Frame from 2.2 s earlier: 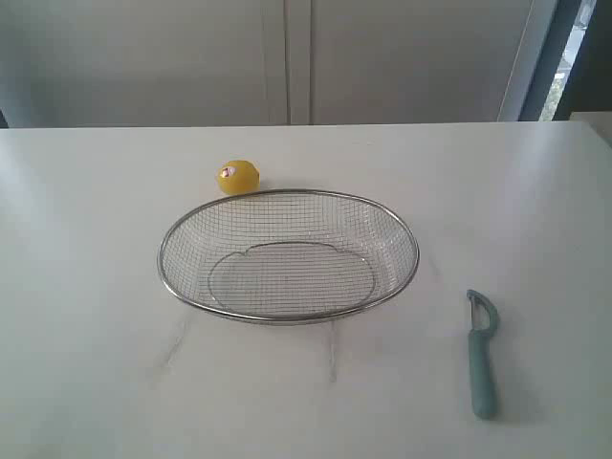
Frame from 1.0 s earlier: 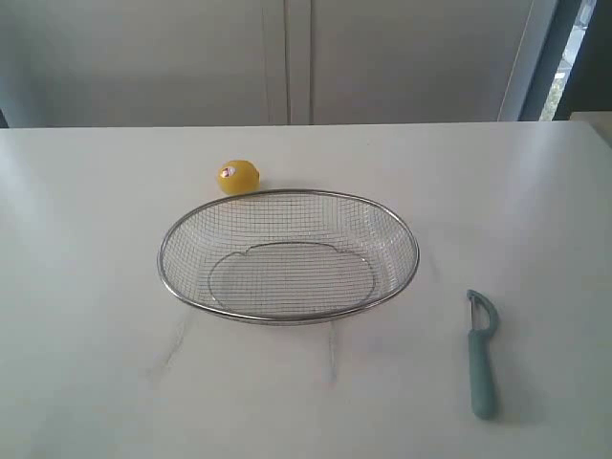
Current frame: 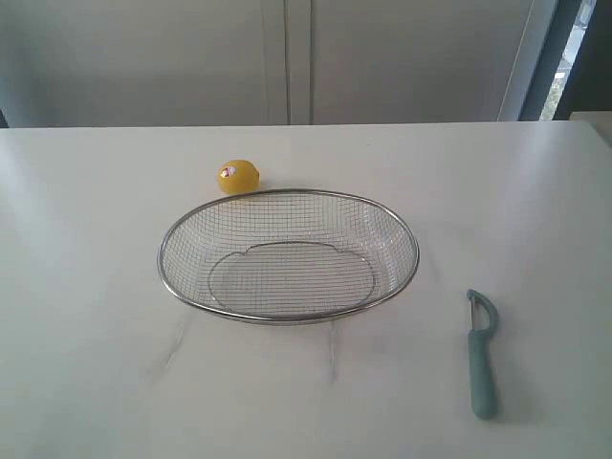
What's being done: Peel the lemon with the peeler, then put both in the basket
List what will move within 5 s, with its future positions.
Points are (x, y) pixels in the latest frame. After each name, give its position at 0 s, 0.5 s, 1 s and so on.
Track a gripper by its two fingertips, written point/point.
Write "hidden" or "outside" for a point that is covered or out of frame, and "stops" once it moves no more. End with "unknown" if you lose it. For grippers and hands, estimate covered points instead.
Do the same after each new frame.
robot's right gripper: outside outside outside outside outside outside outside outside outside (581, 317)/(581, 317) (498, 324)/(499, 324)

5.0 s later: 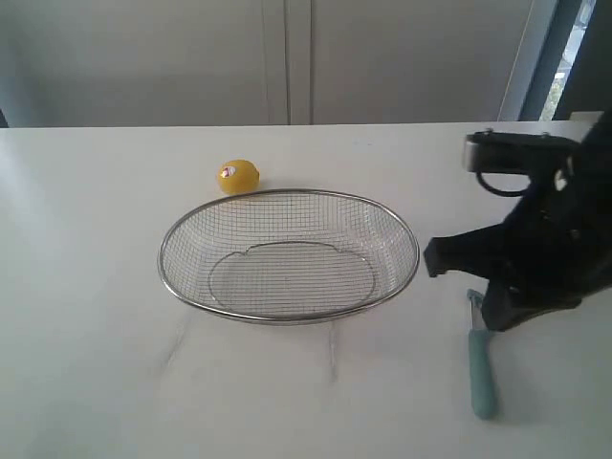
robot's right gripper: (489, 323)/(490, 323) (469, 332)/(469, 332) (483, 358)/(483, 358) (481, 361)/(481, 361) (483, 352)/(509, 356) (470, 332)/(514, 339) (471, 347)/(514, 353) (468, 361)/(510, 367) (464, 358)/(505, 364) stops

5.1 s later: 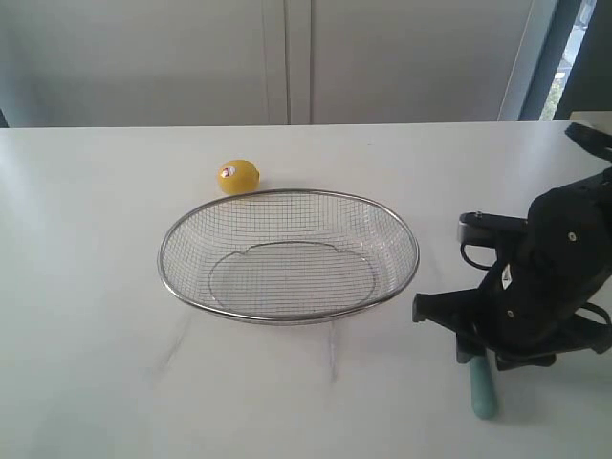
teal peeler: (483, 354) (483, 354) (483, 354) (483, 354) (483, 354) (484, 354) (485, 355) (489, 339) (493, 320) (534, 288) (578, 258)
robot's right gripper: (459, 357)/(500, 364) (458, 356)/(499, 363) (460, 354)/(501, 361) (457, 351)/(498, 358) (462, 365)/(503, 372) (461, 369)/(499, 377) (465, 379)/(498, 386) (469, 379)/(496, 386) (472, 343)/(500, 350) (498, 297)/(528, 303) (553, 295)/(586, 296)

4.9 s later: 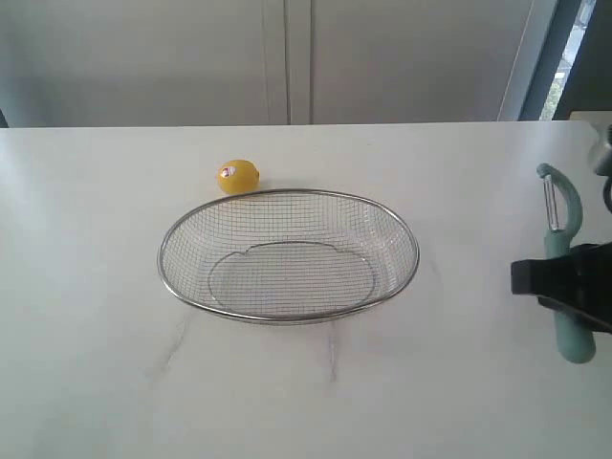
teal peeler: (566, 263) (600, 247) (607, 243) stops
robot's right gripper: (541, 295)/(574, 298) (587, 279)/outside (589, 286)/outside stops

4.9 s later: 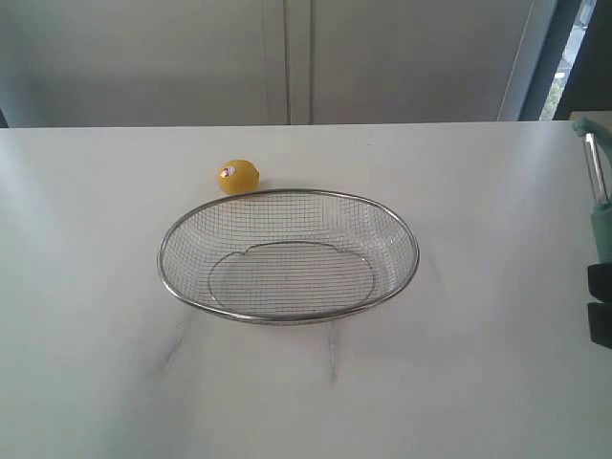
yellow lemon: (238, 178) (238, 178) (238, 178) (238, 178) (238, 178) (238, 178) (239, 178) (237, 173) (224, 151) (212, 129) (162, 129)
robot's left gripper: outside (1, 42)/(5, 42) (85, 91)/(88, 92) (192, 126)/(193, 128) (234, 137)/(234, 160) (237, 138)/(242, 184) (244, 160)/(251, 203) (244, 156)/(252, 200) (243, 160)/(250, 194) (211, 119)/(230, 148) (186, 115)/(203, 139)

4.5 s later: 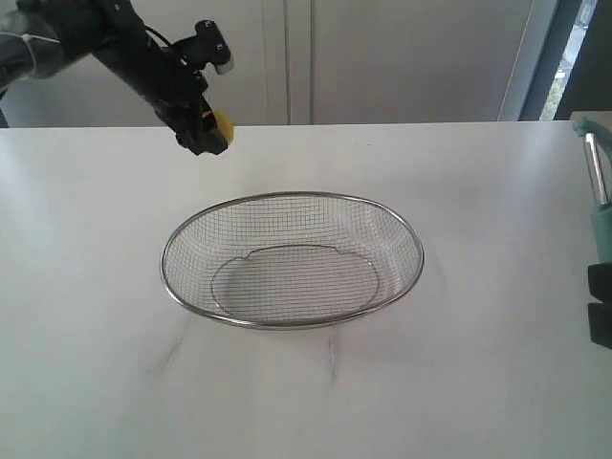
yellow lemon: (212, 129) (162, 129) (111, 130) (87, 185) (80, 277) (85, 188) (168, 166) (196, 167) (196, 163) (197, 156) (207, 173)
teal peeler: (607, 243) (607, 243) (607, 243) (607, 243) (607, 243) (606, 221) (605, 203) (547, 189) (365, 262) (277, 250) (249, 272)
robot's left gripper: (211, 119)/(230, 148) (186, 115)/(203, 139) (133, 72)/(154, 98) (17, 147)/(48, 189) (62, 270)/(95, 311) (62, 158)/(110, 169) (172, 140)/(196, 183) (205, 147)/(211, 192) (200, 149)/(214, 189) (205, 150)/(236, 190) (200, 145)/(242, 196)
robot's right gripper: (590, 285)/outside (590, 285)/outside (590, 285)/outside (590, 285)/outside (590, 285)/outside (586, 272)/outside (581, 252)/outside (520, 226)/(552, 222) (353, 287)/(374, 281) (251, 291)/(271, 285) (238, 303)/(259, 297)

